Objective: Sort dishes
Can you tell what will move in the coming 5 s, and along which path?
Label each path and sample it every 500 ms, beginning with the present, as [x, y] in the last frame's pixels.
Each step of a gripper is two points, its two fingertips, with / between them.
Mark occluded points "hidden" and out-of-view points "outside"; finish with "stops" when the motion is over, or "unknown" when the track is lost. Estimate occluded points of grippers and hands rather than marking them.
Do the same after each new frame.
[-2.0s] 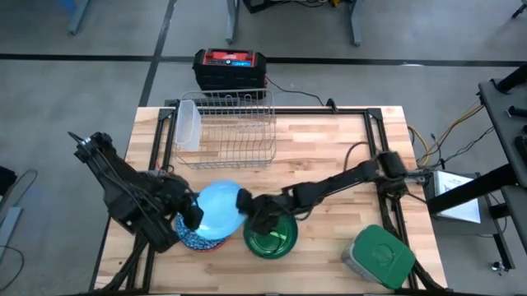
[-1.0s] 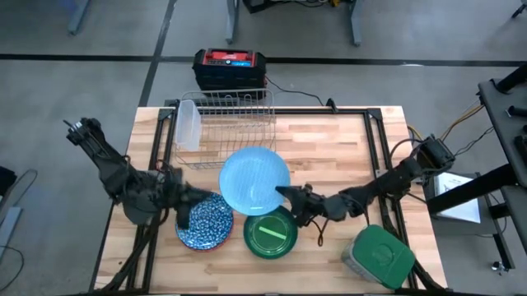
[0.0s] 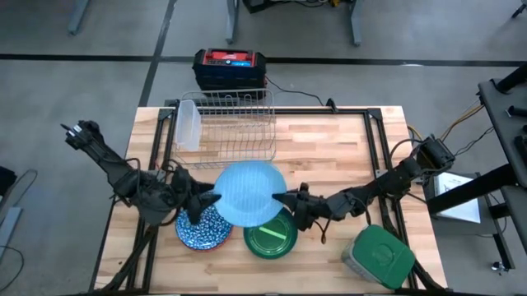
light blue plate: [249, 193] [247, 196] [242, 191] [233, 177] [223, 162] [216, 148] [209, 134] [228, 159] [235, 166] stops
robot's left gripper: [217, 186]/[222, 195] [233, 194]/[236, 200] [232, 191]/[233, 192] [222, 175]/[223, 176] [211, 162]/[212, 163] [196, 140]/[197, 141] [194, 134]/[196, 135] [225, 166]/[225, 167] [231, 167]/[231, 168] [236, 171]/[235, 171] [234, 174]/[233, 174]
robot's right gripper: [273, 196]/[273, 196] [269, 197]/[269, 197] [267, 192]/[266, 193] [267, 179]/[266, 173] [281, 154]/[284, 146] [294, 140]/[300, 131] [296, 139]/[302, 131] [296, 139]/[302, 131] stops

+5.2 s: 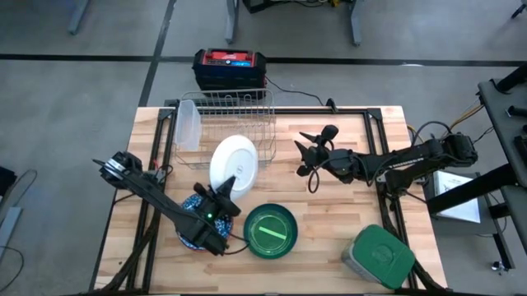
light blue plate: [234, 169] [238, 173] [240, 151] [208, 117] [200, 115] [208, 121] [215, 122] [219, 122] [221, 124] [223, 127] [222, 131]
robot's left gripper: [234, 176]/[233, 176] [237, 180]/[236, 180] [232, 152]/[232, 153] [193, 110]/[194, 111] [191, 119]/[193, 119] [200, 123]/[201, 124] [208, 125]/[209, 125] [209, 124]/[211, 124] [216, 128]/[218, 128] [217, 130]/[219, 130] [218, 135]/[220, 136]

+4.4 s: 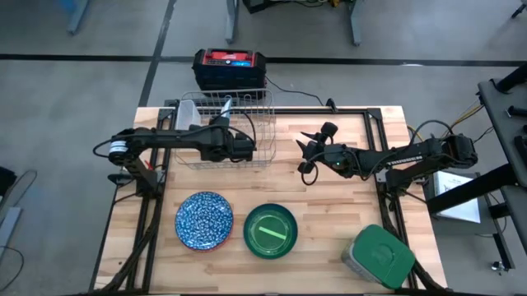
light blue plate: [223, 127] [222, 130] [221, 133] [222, 133] [222, 133] [223, 132] [227, 130] [233, 130] stops
robot's left gripper: [217, 129]/[219, 130] [218, 134]/[219, 135] [217, 139]/[219, 139] [219, 139]/[222, 139] [219, 139]/[222, 139] [217, 138]/[224, 139] [218, 139]/[229, 141] [220, 135]/[231, 137] [220, 135]/[231, 137] [245, 130]/[255, 134] [241, 128]/[250, 132]

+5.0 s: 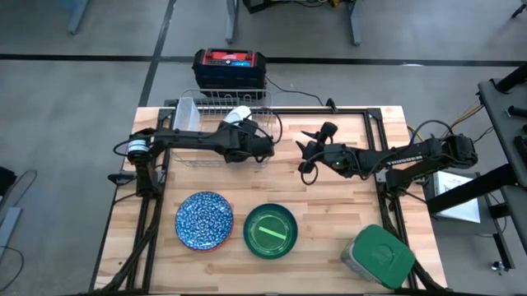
wire dish rack: [223, 128] [227, 132] [231, 135] [235, 137] [231, 136] [228, 135] stops
robot's left gripper: [241, 128]/[250, 132] [245, 128]/[247, 129] [243, 120]/[244, 121] [236, 119]/[236, 119] [232, 118]/[232, 119] [230, 117]/[231, 117] [229, 113]/[229, 113] [228, 116]/[228, 116] [225, 119]/[228, 119] [221, 120]/[232, 123] [223, 121]/[235, 126]
robot's right gripper: [296, 141]/[301, 132] [296, 140]/[301, 132] [296, 140]/[301, 132] [296, 140]/[301, 132] [287, 156]/[289, 147] [268, 182]/[268, 180] [265, 175]/[265, 175] [269, 166]/[269, 166] stops

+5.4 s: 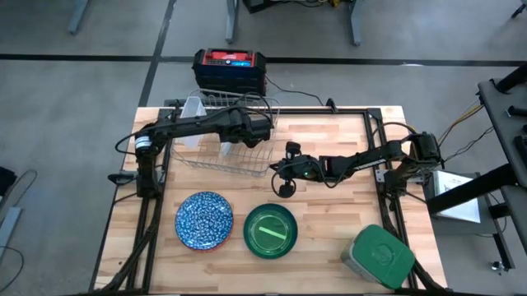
light blue plate: [230, 132] [232, 133] [235, 135] [234, 133] [240, 126] [250, 121] [237, 112] [226, 119] [216, 130] stops
robot's left gripper: [223, 124]/[237, 129] [225, 131]/[239, 137] [227, 137]/[240, 144] [229, 140]/[236, 144] [228, 135]/[229, 135] [237, 124]/[237, 124] [224, 112]/[224, 112] [203, 120]/[203, 120] [203, 131]/[203, 131] [199, 130]/[206, 132] [194, 125]/[204, 129]

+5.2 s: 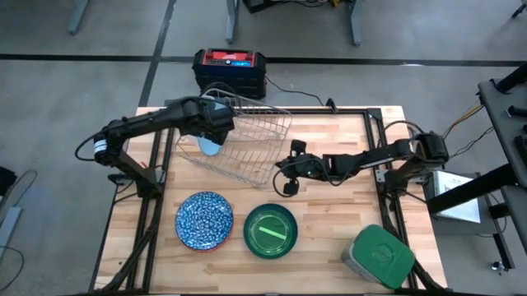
blue speckled plate: [203, 220] [203, 220] [203, 220] [203, 220] [203, 220] [203, 220] [203, 220] [203, 220] [206, 220] [210, 220] [214, 219]
robot's left gripper: [196, 123]/[206, 128] [203, 108]/[211, 117] [196, 103]/[204, 112] [206, 130]/[213, 140] [205, 166]/[210, 178] [192, 203]/[197, 213] [191, 211]/[194, 221] [189, 216]/[192, 226] [187, 216]/[189, 224] [192, 217]/[195, 225] [199, 216]/[202, 222]
robot's right gripper: [275, 163]/[275, 163] [275, 185]/[275, 185] [260, 187]/[260, 187] [271, 168]/[271, 168] [280, 169]/[280, 169] [282, 193]/[282, 193] [263, 199]/[263, 199] [247, 201]/[247, 200] [232, 203]/[235, 197] [233, 208]/[238, 199] [233, 207]/[239, 197]

